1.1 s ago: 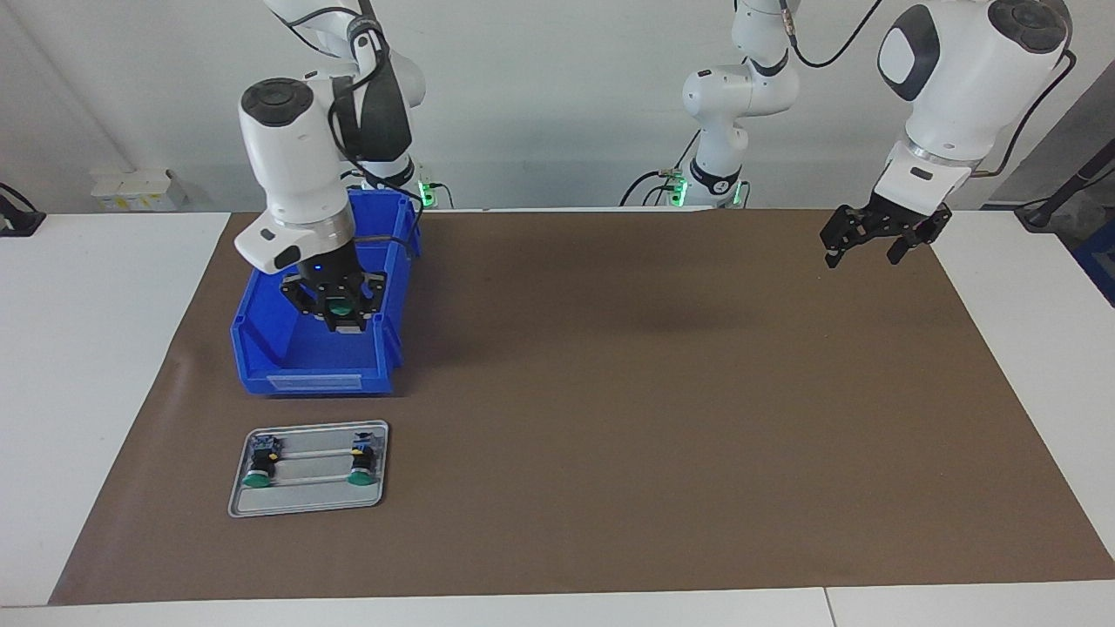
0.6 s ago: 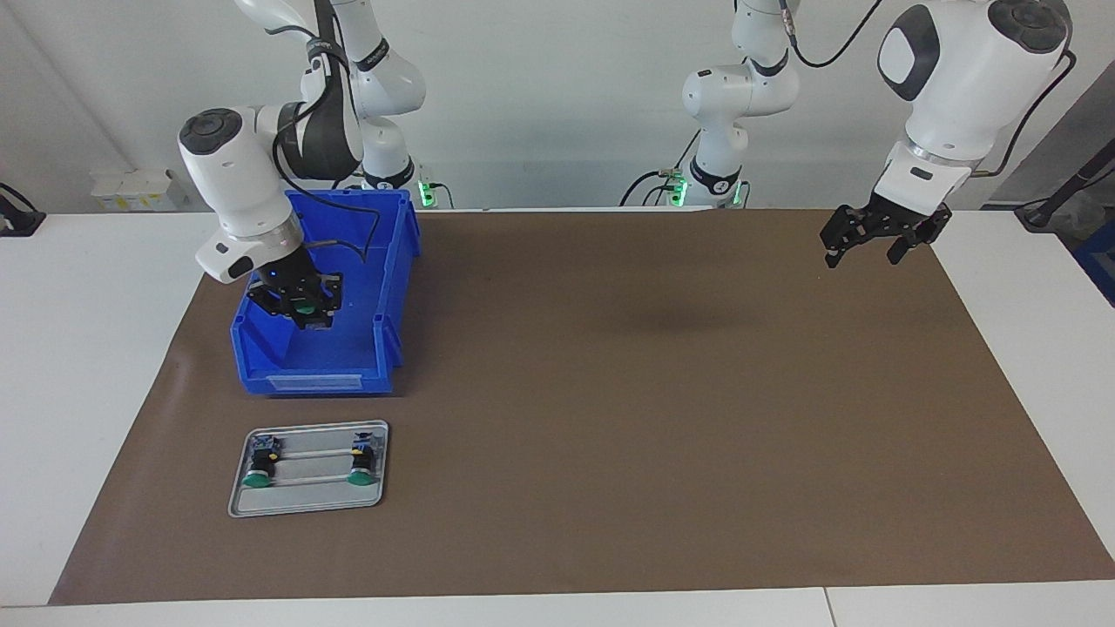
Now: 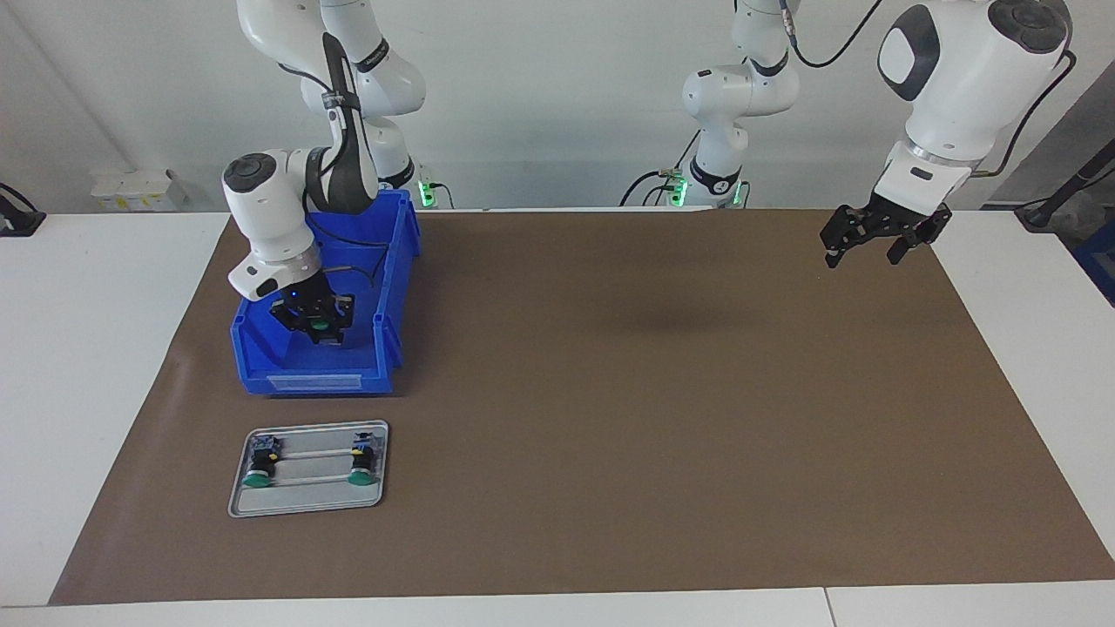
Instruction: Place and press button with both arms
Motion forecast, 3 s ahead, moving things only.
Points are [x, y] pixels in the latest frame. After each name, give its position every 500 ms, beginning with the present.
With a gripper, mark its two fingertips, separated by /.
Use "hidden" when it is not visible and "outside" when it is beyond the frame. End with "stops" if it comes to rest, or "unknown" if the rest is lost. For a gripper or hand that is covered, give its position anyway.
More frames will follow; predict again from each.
robot's right gripper: [318, 341]/[340, 340] [317, 342]/[347, 340] [296, 333]/[346, 332] [256, 289]/[312, 291] [188, 212]/[253, 218] [195, 204]/[262, 209] [201, 208]/[268, 212]

